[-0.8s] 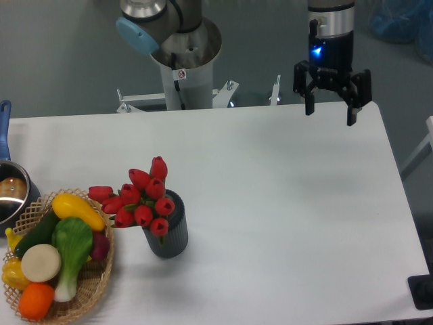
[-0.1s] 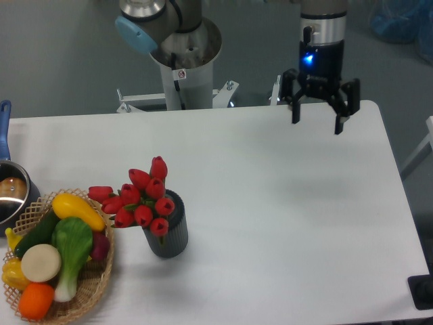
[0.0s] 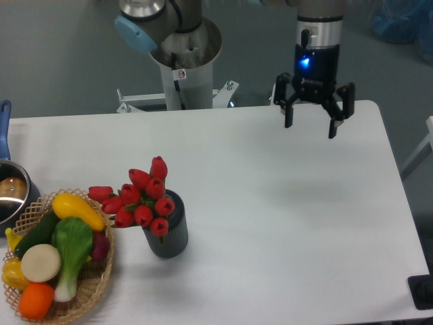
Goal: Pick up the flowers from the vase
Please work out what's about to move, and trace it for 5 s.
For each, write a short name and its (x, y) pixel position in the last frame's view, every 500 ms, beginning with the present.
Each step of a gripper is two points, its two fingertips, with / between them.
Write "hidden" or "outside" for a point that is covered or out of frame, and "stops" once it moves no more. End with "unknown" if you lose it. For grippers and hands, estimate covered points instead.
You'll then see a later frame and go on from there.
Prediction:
red tulip bouquet: (141, 202) (141, 202) (141, 202) (141, 202) (141, 202) (141, 203) (141, 206) (144, 200) (147, 192) (148, 180) (140, 155)
gripper: (330, 136)/(290, 127) (280, 165)/(240, 149) (231, 182)/(197, 160) (198, 198)/(168, 171) (184, 213)/(156, 183) (175, 224)/(148, 193) (166, 224)/(147, 200) (161, 219)/(151, 208) (161, 214)/(151, 202) (164, 196)/(153, 184) (149, 169)/(137, 157)

